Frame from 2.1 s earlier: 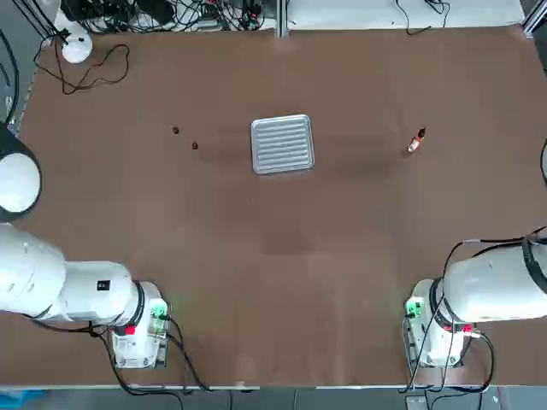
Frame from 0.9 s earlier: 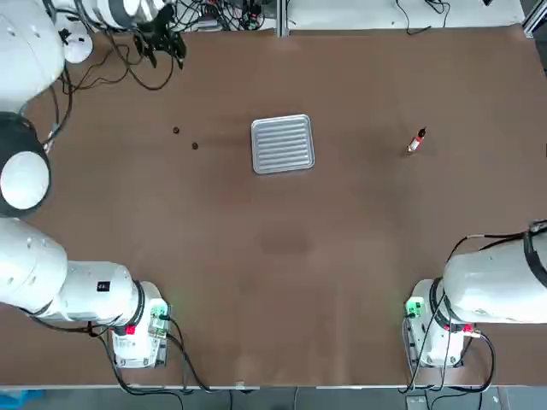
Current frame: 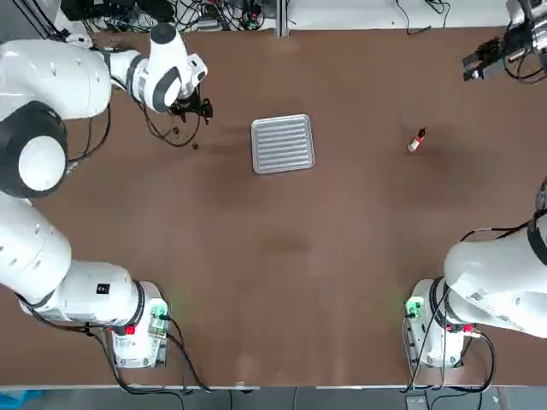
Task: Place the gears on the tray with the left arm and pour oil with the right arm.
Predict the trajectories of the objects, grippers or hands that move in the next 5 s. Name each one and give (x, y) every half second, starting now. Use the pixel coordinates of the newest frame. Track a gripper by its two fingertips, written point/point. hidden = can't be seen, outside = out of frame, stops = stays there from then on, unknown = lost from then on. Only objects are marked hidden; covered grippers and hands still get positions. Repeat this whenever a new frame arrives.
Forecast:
small black gear: (195, 146) (195, 146) (195, 146) (195, 146) (195, 146) (195, 145) (197, 142) (220, 119) (262, 129) (273, 139) (273, 144)
small oil bottle: (416, 142) (416, 142) (416, 142) (416, 142) (416, 141) (416, 140) (416, 138) (414, 131) (426, 93) (427, 75) (417, 73)
left gripper: (184, 122)/(207, 125) (185, 137)/(208, 138) (188, 149)/(209, 149) (187, 149)/(206, 150) (190, 149)/(203, 150) (193, 148)/(199, 148) (194, 142)/(200, 143) (217, 120)/(224, 120) (259, 130)/(266, 130) (269, 139)/(276, 139) (265, 138)/(278, 136)
right gripper: (463, 61)/(465, 79) (444, 94)/(450, 118) (431, 119)/(438, 143) (421, 126)/(428, 150) (414, 130)/(419, 151) (414, 132)/(415, 146) (413, 132)/(413, 143) (412, 125)/(411, 135) (426, 86)/(426, 96) (428, 66)/(426, 77) (418, 65)/(417, 74)

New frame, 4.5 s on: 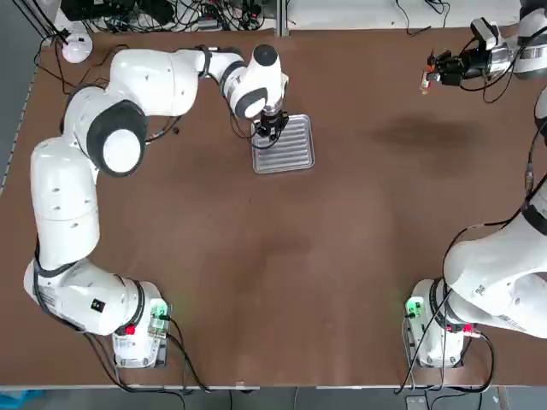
small oil bottle: (427, 75) (417, 73) (408, 70) (404, 70) (400, 69) (398, 69) (398, 69) (397, 70) (395, 70) (390, 70) (387, 70)
left gripper: (269, 139)/(276, 139) (265, 138)/(278, 136) (261, 136)/(279, 132) (229, 125)/(249, 124) (198, 114)/(218, 115) (175, 111)/(196, 114) (168, 117)/(189, 121) (168, 122)/(188, 126) (168, 128)/(186, 131) (168, 131)/(183, 133) (172, 132)/(181, 133)
right gripper: (428, 66)/(426, 77) (418, 65)/(417, 74) (408, 65)/(408, 72) (404, 65)/(404, 71) (400, 65)/(400, 71) (398, 65)/(398, 71) (398, 65)/(398, 71) (397, 65)/(397, 71) (395, 66)/(395, 72) (390, 66)/(390, 72) (387, 66)/(387, 72)

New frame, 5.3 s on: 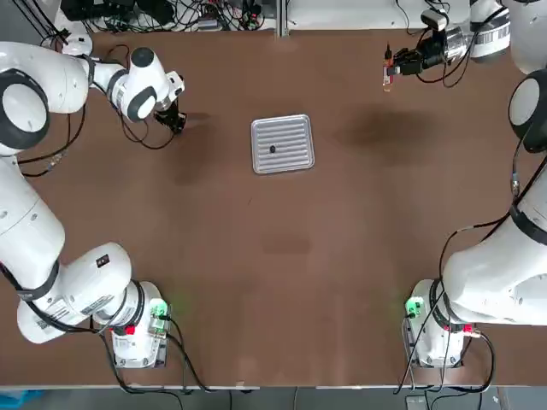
small black gear: (177, 131) (184, 123) (196, 114) (236, 115) (268, 131) (275, 138) (277, 142) stops
small oil bottle: (387, 70) (387, 69) (387, 67) (382, 64) (375, 62) (368, 62) (363, 63) (349, 75) (325, 91) (308, 106) (299, 113)
left gripper: (174, 132)/(180, 132) (181, 124)/(187, 124) (192, 115)/(198, 115) (232, 116)/(239, 116) (265, 132)/(272, 131) (272, 138)/(279, 138) (266, 131)/(284, 125) (242, 100)/(264, 95) (206, 62)/(229, 62) (161, 46)/(185, 47) (112, 34)/(137, 32)
right gripper: (387, 66)/(387, 72) (387, 65)/(387, 71) (386, 63)/(386, 68) (382, 61)/(382, 66) (375, 60)/(374, 64) (368, 60)/(367, 64) (363, 61)/(362, 65) (349, 72)/(348, 76) (325, 86)/(324, 90) (309, 100)/(308, 107) (298, 106)/(299, 114)

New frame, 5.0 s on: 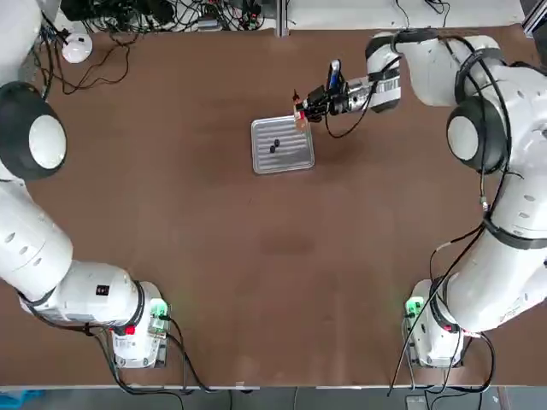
small oil bottle: (299, 113) (289, 128) (285, 136) (284, 141) (284, 147) (284, 154) (316, 129) (348, 105) (379, 92) (412, 94) (420, 103)
right gripper: (298, 106)/(299, 114) (289, 121)/(290, 129) (285, 130)/(286, 138) (283, 134)/(285, 142) (283, 139)/(285, 149) (282, 146)/(285, 157) (314, 122)/(316, 132) (346, 98)/(347, 107) (378, 85)/(379, 93) (411, 90)/(411, 95) (419, 97)/(419, 105)

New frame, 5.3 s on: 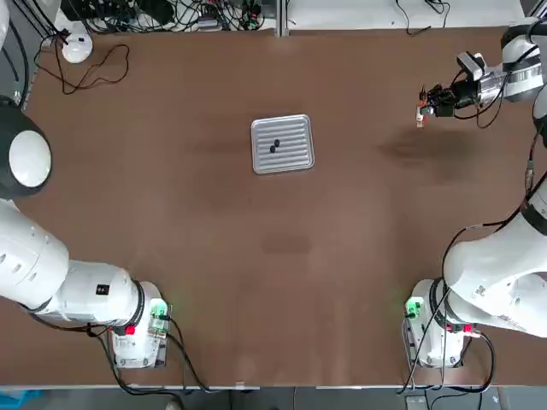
small oil bottle: (421, 108) (422, 117) (419, 129) (419, 133) stops
right gripper: (421, 102)/(421, 112) (422, 112)/(421, 123) (419, 123)/(418, 134) (419, 127)/(417, 138) (418, 126)/(417, 139) (419, 119)/(421, 139) (428, 111)/(432, 136) (446, 95)/(450, 121) (471, 63)/(478, 85) (490, 26)/(497, 45) (497, 1)/(501, 18)

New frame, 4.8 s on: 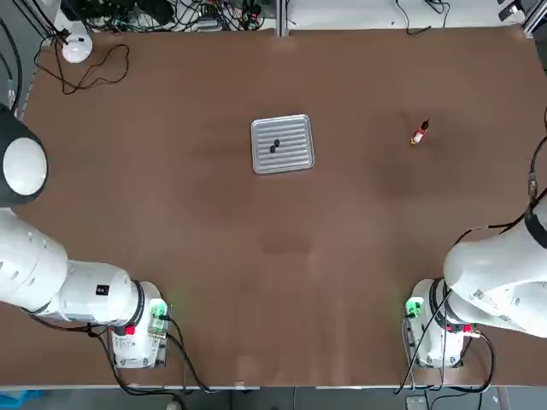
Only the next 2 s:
right gripper: (497, 1)/(501, 18) outside (468, 0)/(472, 4) outside outside

